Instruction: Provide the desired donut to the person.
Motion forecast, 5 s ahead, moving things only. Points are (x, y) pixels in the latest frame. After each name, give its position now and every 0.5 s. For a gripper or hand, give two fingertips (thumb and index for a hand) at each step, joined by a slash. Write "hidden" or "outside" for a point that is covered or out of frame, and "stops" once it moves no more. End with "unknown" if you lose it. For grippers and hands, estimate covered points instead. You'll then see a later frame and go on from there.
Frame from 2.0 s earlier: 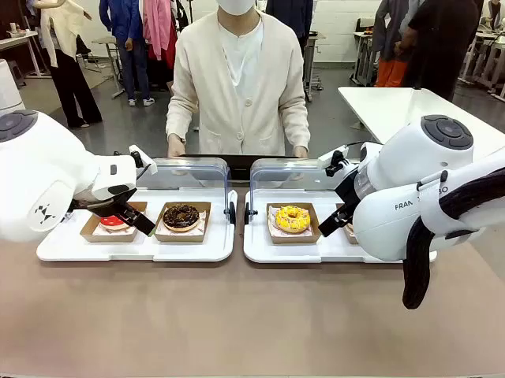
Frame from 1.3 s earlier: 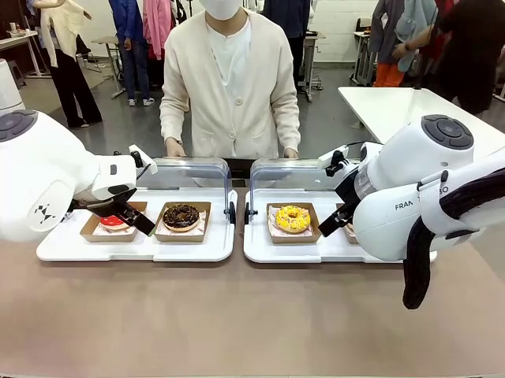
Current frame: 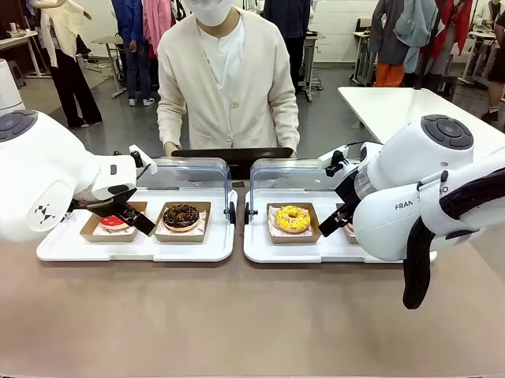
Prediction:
black serving tray: (231, 164) (240, 146) (247, 131) (243, 127) (241, 131) (243, 131) (245, 130) (249, 129) (248, 127) (245, 125) (242, 124)
hand on the left: (177, 150)/(170, 161) (179, 134)/(181, 149) (181, 121)/(193, 138) (182, 121)/(181, 130) (181, 128)/(175, 134) (183, 130)/(178, 135) (186, 130)/(180, 135) (190, 129)/(185, 135) (189, 128)/(184, 133) (187, 126)/(181, 132) (184, 125)/(178, 131)
hand on the right: (289, 151)/(293, 161) (301, 140)/(296, 151) (310, 133)/(293, 143) (307, 130)/(307, 135) (303, 132)/(308, 136) (303, 132)/(308, 136) (304, 132)/(309, 136) (307, 132)/(311, 136) (306, 130)/(311, 134) (304, 128)/(309, 132) (301, 128)/(306, 132)
robot's left gripper: (152, 233)/(126, 216) (147, 231)/(122, 214) (133, 173)/(105, 154) (128, 164)/(99, 144) (121, 155)/(97, 154) (71, 114)/(76, 119) outside/(27, 117) outside/(29, 116) outside outside outside
robot's right gripper: (349, 216)/(323, 233) (352, 217)/(325, 234) (373, 166)/(340, 182) (380, 155)/(344, 171) (400, 153)/(369, 145) (421, 131)/(404, 124) (469, 107)/(490, 99) (461, 114)/(477, 107) (498, 147)/outside outside outside

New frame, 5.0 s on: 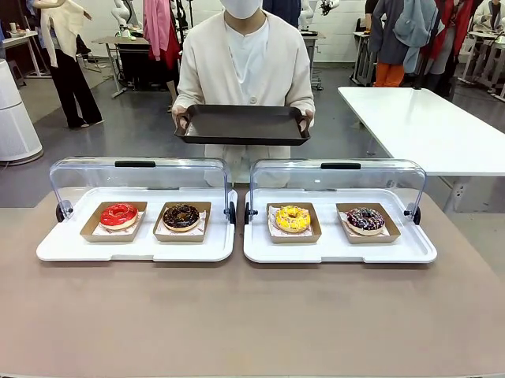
black serving tray: (242, 124) (241, 122) (238, 117) (235, 115) (236, 113) (238, 110) (238, 110) (236, 111) (233, 112) stops
hand on the left: (184, 125)/(178, 131) (182, 124)/(176, 128) (177, 118)/(171, 124) (175, 119)/(169, 123) (177, 118)/(171, 122) (179, 117)/(173, 121) (180, 117)/(174, 121) (178, 117)/(171, 122) (175, 118)/(168, 122) stops
hand on the right: (301, 128)/(306, 132) (301, 125)/(306, 130) (300, 119)/(305, 124) (303, 117)/(310, 125) (333, 122)/(340, 137) (363, 127)/(371, 148) (368, 126)/(377, 150) (365, 126)/(375, 150) (362, 125)/(371, 148) stops

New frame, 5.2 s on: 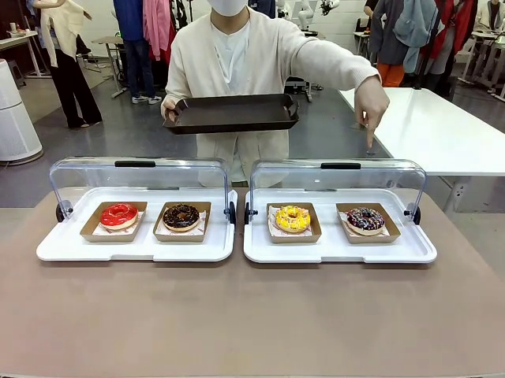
robot's right gripper: outside (485, 127)/(487, 156) (441, 145)/(445, 183) (450, 145)/(454, 183) (410, 172)/(426, 207) (385, 200)/(399, 229) (376, 209)/(389, 237) (375, 214)/(387, 243) (366, 223)/(377, 250) (356, 226)/(367, 251) (356, 223)/(366, 247)

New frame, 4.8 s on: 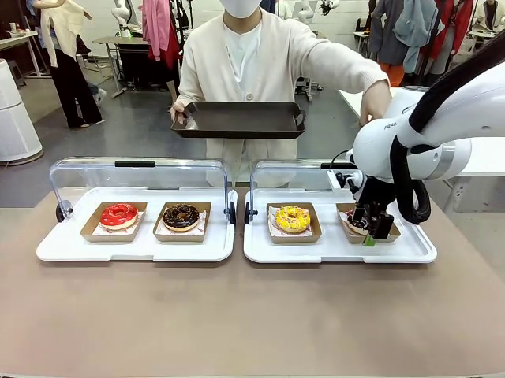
black serving tray: (239, 120) (240, 120) (241, 120) (241, 121) (240, 122) (241, 128) (244, 126) (244, 124) (247, 123) (252, 136) (250, 141)
chocolate donut with white sprinkles in a paper box: (368, 223) (368, 223) (368, 223) (367, 224) (365, 225) (370, 224) (407, 215) (428, 162) (425, 150) (428, 145) (428, 145)
hand on the left: (182, 122)/(175, 126) (183, 123)/(176, 127) (184, 123)/(177, 127) (184, 123)/(177, 127) (183, 124)/(176, 128) (183, 128)/(176, 132) (184, 127)/(178, 132) (184, 125)/(178, 130) (183, 124)/(177, 129) (178, 139)/(173, 143) (173, 143)/(168, 146)
hand on the right: (364, 126)/(375, 149) (365, 126)/(376, 149) (368, 127)/(377, 149) (353, 125)/(359, 137) (332, 117)/(327, 135) (302, 133)/(307, 137) (305, 133)/(309, 137) (307, 129)/(311, 134) (313, 128)/(318, 132) (325, 143)/(331, 146) (327, 147)/(333, 150)
robot's right gripper: (357, 222)/(367, 247) (351, 227)/(362, 251) (352, 232)/(361, 252) (351, 239)/(358, 251) (354, 245)/(355, 247) (358, 242)/(358, 242) (393, 229)/(393, 230) (410, 179)/(410, 179) (404, 164)/(404, 165) (407, 159)/(408, 159) (407, 159)/(407, 160)

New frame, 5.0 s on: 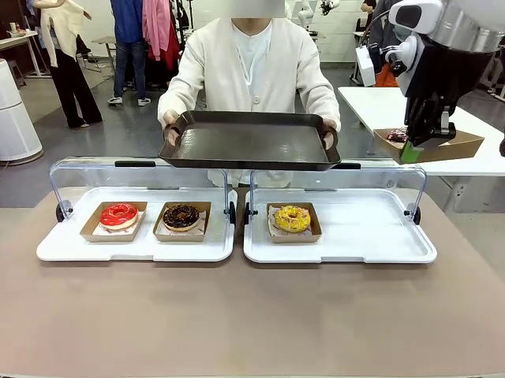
chocolate donut with white sprinkles in a paper box: (428, 145) (428, 145) (381, 97) (325, 72) (308, 96) (303, 106) (298, 116) (295, 126) (292, 137) (290, 137) (288, 135)
robot's right gripper: (407, 159)/(407, 160) (407, 159)/(407, 160) (362, 102)/(363, 103) (292, 77)/(292, 78) (286, 107)/(286, 107) (283, 114)/(283, 114) (280, 118)/(280, 118) (274, 133)/(274, 133) (273, 137)/(272, 141) (273, 131)/(272, 143) (274, 128)/(274, 142)

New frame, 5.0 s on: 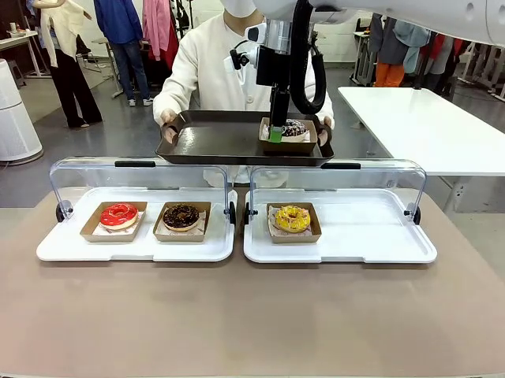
black serving tray: (245, 139) (240, 137) (235, 135) (236, 134) (238, 129) (245, 122) (250, 121) (251, 123) (253, 126) (255, 124) (256, 122)
chocolate donut with white sprinkles in a paper box: (288, 135) (283, 134) (277, 131) (278, 130) (280, 125) (283, 119) (284, 119) (285, 121) (286, 124) (287, 122) (288, 120)
hand on the left: (170, 141)/(164, 144) (166, 140)/(160, 143) (160, 138)/(156, 139) (161, 138)/(156, 139) (165, 132)/(160, 135) (179, 124)/(174, 128) (187, 123)/(182, 126) (190, 125)/(185, 128) (194, 127)/(189, 130) (191, 126)/(185, 129) (188, 124)/(182, 128)
hand on the right: (321, 144)/(327, 146) (316, 142)/(322, 145) (310, 138)/(317, 140) (311, 137)/(317, 140) (311, 132)/(317, 135) (311, 127)/(317, 129) (312, 126)/(317, 128) (312, 128)/(317, 131) (312, 131)/(316, 134) (313, 129)/(318, 132) (314, 127)/(319, 130)
robot's right gripper: (274, 128)/(274, 142) (318, 126)/(328, 142) (435, 162)/(453, 188) (440, 168)/(456, 194) (441, 168)/(458, 194) (441, 168)/(458, 194) (448, 162)/(470, 189) (482, 121)/outside outside outside outside

